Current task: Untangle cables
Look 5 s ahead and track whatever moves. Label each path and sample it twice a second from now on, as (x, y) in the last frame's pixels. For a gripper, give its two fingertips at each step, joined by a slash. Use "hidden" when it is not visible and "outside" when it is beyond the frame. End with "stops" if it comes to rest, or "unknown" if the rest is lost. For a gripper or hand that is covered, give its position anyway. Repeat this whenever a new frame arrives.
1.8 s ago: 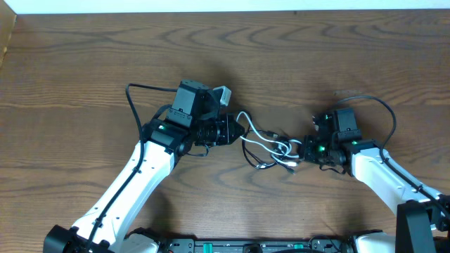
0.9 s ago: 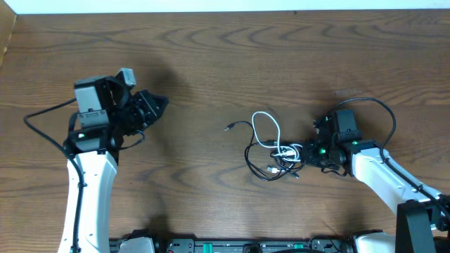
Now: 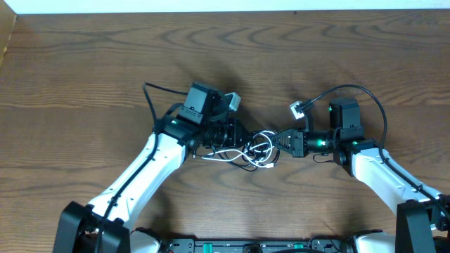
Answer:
white cable: (250, 150) (250, 152) (253, 156) (268, 159) (253, 159) (258, 164) (262, 170) (264, 173) (259, 170) (263, 165) (262, 164)
black cable: (250, 152) (251, 154) (255, 156) (266, 153) (254, 154) (256, 158) (259, 162) (262, 164) (259, 163) (258, 159) (257, 159)
robot's left gripper: (249, 138)/(252, 138) (253, 139)/(254, 139) (253, 139)/(254, 139) (242, 135)/(248, 134) (240, 134)/(250, 134) (249, 141)/(258, 140) (255, 149)/(260, 148) (258, 162)/(263, 162) (257, 155)/(258, 155) stops
robot's right gripper: (270, 140)/(270, 140) (270, 140)/(270, 140) (277, 148)/(277, 148) (288, 149)/(288, 149) (270, 145)/(270, 145) (269, 146)/(269, 146) (268, 147)/(268, 147) (268, 146)/(268, 146) (269, 147)/(269, 147) (286, 152)/(286, 152) (285, 149)/(297, 150)

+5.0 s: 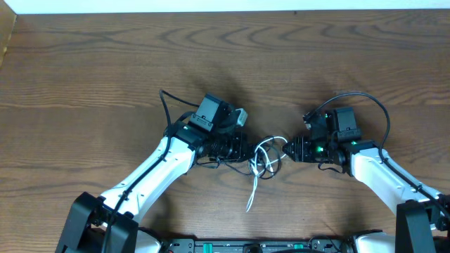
white cable: (262, 164) (258, 169) (262, 176) (271, 169) (268, 173) (266, 177) (263, 180) (263, 178) (266, 173) (266, 172) (275, 178)
black cable: (257, 160) (252, 161) (257, 166) (256, 159) (255, 161) (254, 163) (253, 164) (253, 165) (254, 163) (254, 161) (263, 167)
robot's left gripper: (252, 156)/(253, 156) (253, 158)/(254, 158) (262, 161)/(263, 161) (262, 156)/(263, 157) (263, 157)/(264, 157) (261, 157)/(262, 157) (261, 158)/(261, 159) (261, 159)/(261, 159) (260, 160)/(260, 160) (242, 153)/(248, 154) (258, 166)/(266, 168)
robot's right gripper: (284, 149)/(297, 150) (273, 148)/(282, 142) (274, 157)/(275, 155) (292, 154)/(292, 154) (327, 159)/(331, 161) (288, 147)/(303, 147) (273, 151)/(290, 143) (275, 144)/(289, 138) (312, 140)/(326, 145) (303, 136)/(321, 140) (290, 144)/(312, 146)

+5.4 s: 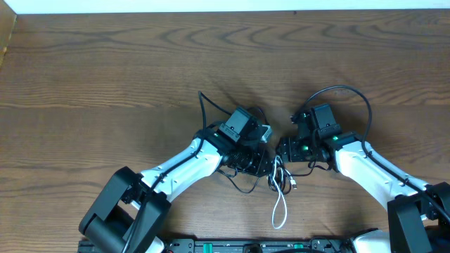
white cable: (281, 187) (283, 197) (282, 196) (283, 193) (286, 187) (291, 176) (297, 165) (296, 159) (289, 155) (282, 151) (281, 149)
black cable: (268, 174) (269, 182) (270, 183) (272, 183) (273, 179) (274, 171) (275, 163) (273, 159) (267, 159) (262, 158) (269, 159)
robot's left gripper: (266, 170)/(273, 172) (268, 166)/(276, 167) (260, 169)/(274, 171) (270, 184)/(286, 189) (269, 176)/(270, 176) (279, 147)/(280, 148) (283, 151)/(284, 151) (266, 152)/(278, 153) (275, 148)/(279, 148) (276, 149)/(277, 149) (273, 149)/(274, 149)
robot's right gripper: (276, 151)/(296, 150) (272, 162)/(290, 160) (277, 158)/(295, 155) (284, 147)/(304, 144) (290, 151)/(312, 150) (278, 157)/(299, 150) (314, 156)/(318, 156) (289, 144)/(289, 144) (280, 147)/(280, 147) (287, 154)/(293, 155) (323, 163)/(326, 164)

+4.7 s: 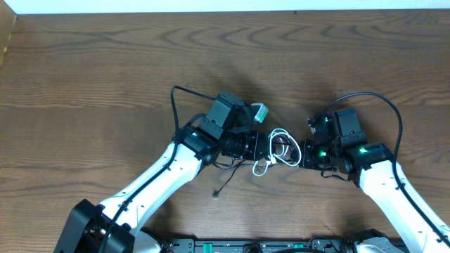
white cable: (280, 149) (282, 150) (283, 149) (279, 152) (278, 149) (286, 147) (294, 148) (295, 148) (297, 143) (298, 138) (292, 132)
black cable: (260, 158) (276, 160) (286, 158) (290, 157) (283, 161) (293, 175) (299, 178) (299, 178) (297, 175) (296, 172) (291, 168)
robot's left gripper: (274, 150)/(275, 150) (273, 150)/(274, 150) (270, 152)/(271, 152) (271, 152)/(272, 152) (269, 151)/(270, 151) (279, 150)/(280, 150) (288, 152)/(289, 152) (289, 153)/(289, 153) (287, 150)/(288, 150) (290, 142)/(291, 142) (294, 127)/(295, 128)
robot's right gripper: (294, 156)/(297, 156) (338, 162)/(342, 163) (368, 161)/(379, 170) (385, 161)/(400, 179) (345, 135)/(370, 147) (309, 141)/(327, 138) (300, 145)/(316, 138) (323, 139)/(323, 139) (305, 144)/(315, 143) (299, 154)/(308, 151) (299, 159)/(309, 158)

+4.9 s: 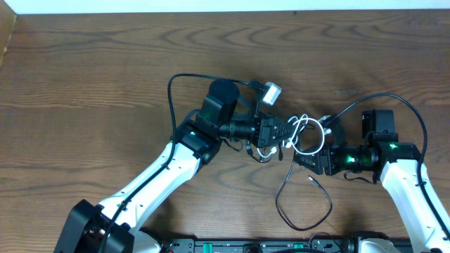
white cable: (299, 134) (264, 122) (262, 126) (269, 129) (270, 129) (266, 130) (267, 125) (272, 110) (265, 113) (255, 118) (249, 123)
black cable: (295, 170) (274, 158) (268, 158) (269, 161) (268, 159) (267, 162) (268, 159) (268, 147) (268, 151) (270, 153) (271, 154)
robot's left gripper: (297, 130)/(298, 131) (260, 108)/(261, 108) (256, 112)/(257, 112) (265, 119)/(266, 119) (265, 119)/(266, 119) (263, 119)/(264, 119) (264, 115)/(265, 115) (269, 99)/(269, 99) (265, 104)/(266, 104) (258, 112)/(260, 112) (234, 111)/(235, 111)
robot's right gripper: (296, 158)/(305, 156) (333, 171)/(351, 177) (294, 161)/(310, 157) (288, 144)/(306, 138) (303, 134)/(327, 139) (276, 153)/(293, 151) (268, 165)/(284, 159) (270, 176)/(287, 170) (270, 141)/(286, 136) (331, 163)/(339, 165) (362, 163)/(378, 171)

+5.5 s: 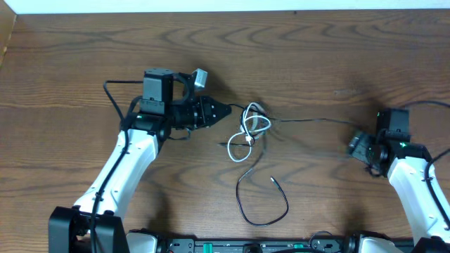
white cable: (250, 129) (242, 138) (247, 139) (251, 141) (257, 139) (279, 133) (285, 130) (285, 128) (279, 125) (271, 125) (263, 125)
black cable: (273, 154) (265, 158) (265, 159) (265, 160) (269, 161) (281, 158) (281, 152) (279, 150) (275, 149) (271, 149) (267, 149)
robot's left gripper: (229, 110)/(230, 110) (241, 122)/(243, 122) (224, 127)/(236, 125) (241, 129)/(252, 130) (250, 127)/(251, 127) (278, 119)/(278, 119) (287, 120)/(288, 121) (285, 117)/(286, 117) (286, 102)/(286, 102) (289, 101)/(289, 100) (237, 110)/(238, 109)
robot's right gripper: (358, 147)/(386, 164) (337, 151)/(361, 158) (337, 150)/(363, 160) (336, 150)/(362, 160) (318, 145)/(343, 154) (301, 144)/(323, 147) (293, 135)/(312, 133) (291, 139)/(312, 144) (275, 148)/(297, 139) (284, 149)/(284, 149) (337, 169)/(337, 169)

